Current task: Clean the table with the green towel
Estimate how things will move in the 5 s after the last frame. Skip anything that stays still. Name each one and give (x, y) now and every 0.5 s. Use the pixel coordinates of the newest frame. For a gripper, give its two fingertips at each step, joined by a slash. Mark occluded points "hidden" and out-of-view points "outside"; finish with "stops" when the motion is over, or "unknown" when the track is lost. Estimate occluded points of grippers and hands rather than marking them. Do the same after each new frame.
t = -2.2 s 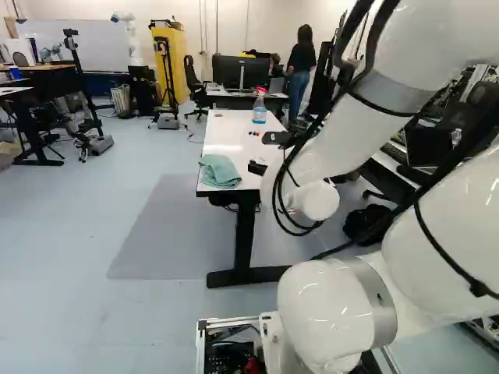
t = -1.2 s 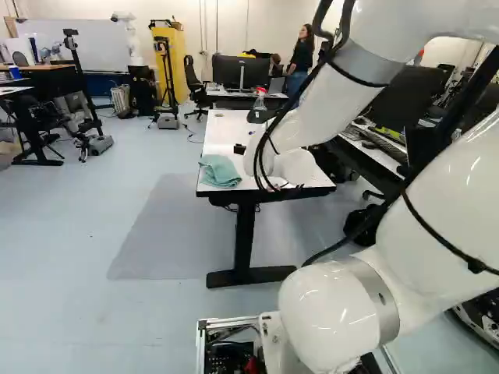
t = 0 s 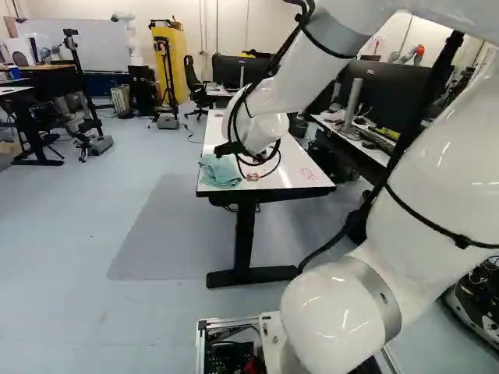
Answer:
robot's right gripper: (221, 158)/(252, 162) (212, 159)/(244, 166) (207, 155)/(238, 161) (202, 155)/(233, 161) (202, 161)/(233, 166) (202, 163)/(233, 168) (202, 164)/(233, 169) (206, 163)/(237, 169) (206, 164)/(237, 170) (213, 168)/(228, 170) (219, 168)/(222, 168)

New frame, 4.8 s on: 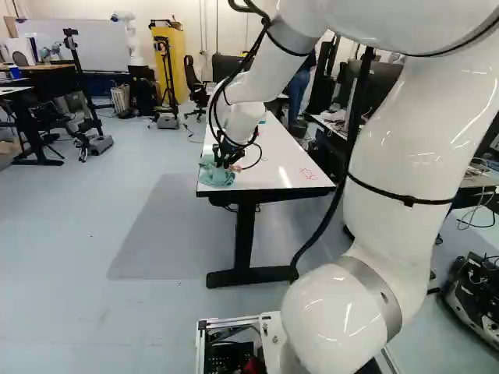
green towel: (216, 171) (217, 169) (226, 161) (238, 152) (249, 148) (254, 145) (253, 144) (252, 145) (252, 150) (252, 155) (251, 156)
robot's right gripper: (219, 169)/(222, 169) (219, 163)/(222, 163) (228, 154)/(230, 154) (240, 144)/(242, 144) (252, 141)/(254, 142) (256, 138)/(258, 139) (255, 134)/(257, 135) (255, 138)/(257, 138) (254, 145)/(256, 145) (253, 152)/(255, 152) (253, 153)/(255, 153)

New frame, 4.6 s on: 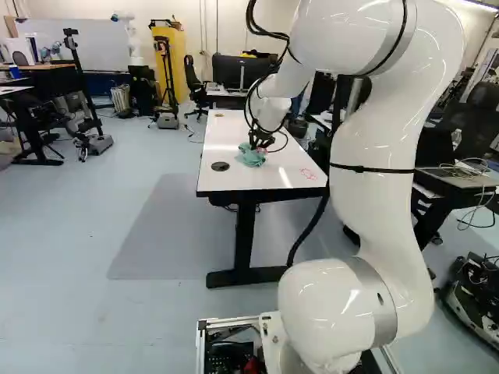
green towel: (252, 155) (251, 156) (250, 157) (253, 157) (260, 156) (267, 157) (262, 156) (257, 155) (259, 153) (263, 155) (264, 159)
robot's right gripper: (253, 152)/(255, 153) (253, 153)/(255, 154) (252, 157)/(254, 158) (256, 158)/(258, 158) (265, 157)/(267, 158) (272, 158)/(274, 158) (264, 158)/(266, 159) (258, 156)/(260, 156) (263, 153)/(265, 154) (270, 155)/(271, 156) (268, 160)/(270, 161)

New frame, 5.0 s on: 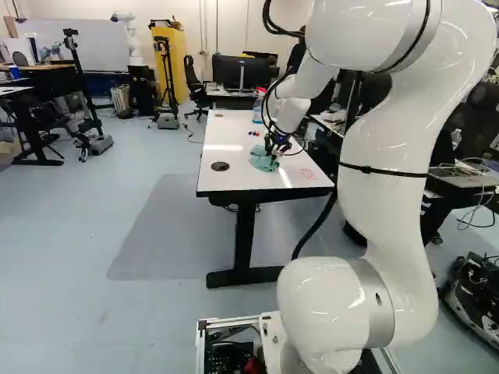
green towel: (264, 159) (255, 159) (253, 154) (254, 153) (254, 153) (253, 156) (254, 161) (256, 166) (258, 165) (265, 159) (274, 155)
robot's right gripper: (268, 160)/(270, 161) (259, 159)/(261, 160) (257, 154)/(259, 155) (257, 151)/(259, 151) (257, 147)/(259, 148) (255, 150)/(257, 151) (257, 155)/(259, 156) (260, 161)/(262, 162) (260, 161)/(262, 162) (267, 152)/(269, 153) (276, 149)/(278, 150)

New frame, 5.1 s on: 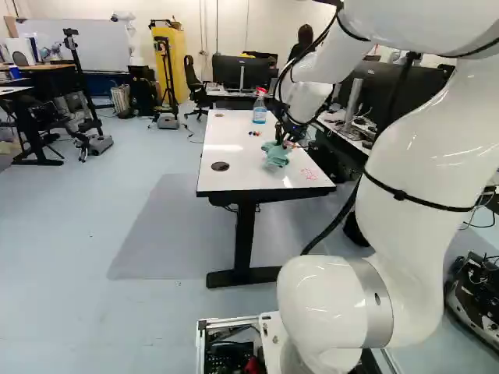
green towel: (276, 154) (287, 154) (290, 156) (293, 157) (296, 161) (298, 163) (295, 170) (294, 172) (293, 173) (293, 175) (299, 174)
robot's right gripper: (278, 148)/(280, 149) (289, 148)/(290, 149) (297, 150)/(299, 151) (297, 150)/(299, 151) (299, 153)/(301, 154) (300, 156)/(302, 157) (298, 162)/(301, 164) (297, 168)/(299, 169) (296, 170)/(298, 171) (294, 174)/(296, 175) (304, 174)/(306, 175)

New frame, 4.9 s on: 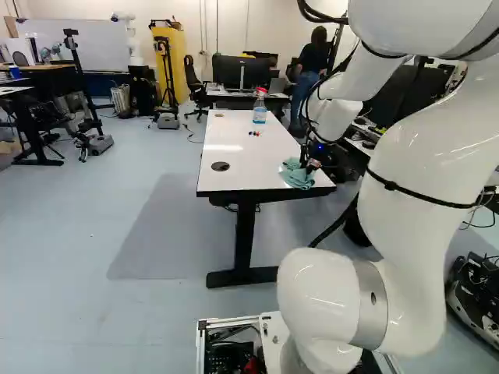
green towel: (297, 175) (305, 174) (312, 176) (309, 178) (302, 175) (301, 169) (307, 168) (309, 173) (309, 178) (299, 178) (292, 171)
robot's right gripper: (302, 174)/(304, 175) (311, 172)/(313, 173) (318, 175)/(320, 176) (312, 177)/(314, 179) (302, 173)/(304, 175) (302, 168)/(304, 169) (311, 167)/(313, 168) (314, 173)/(316, 174) (312, 178)/(314, 180) (301, 176)/(303, 177) (294, 170)/(296, 171)

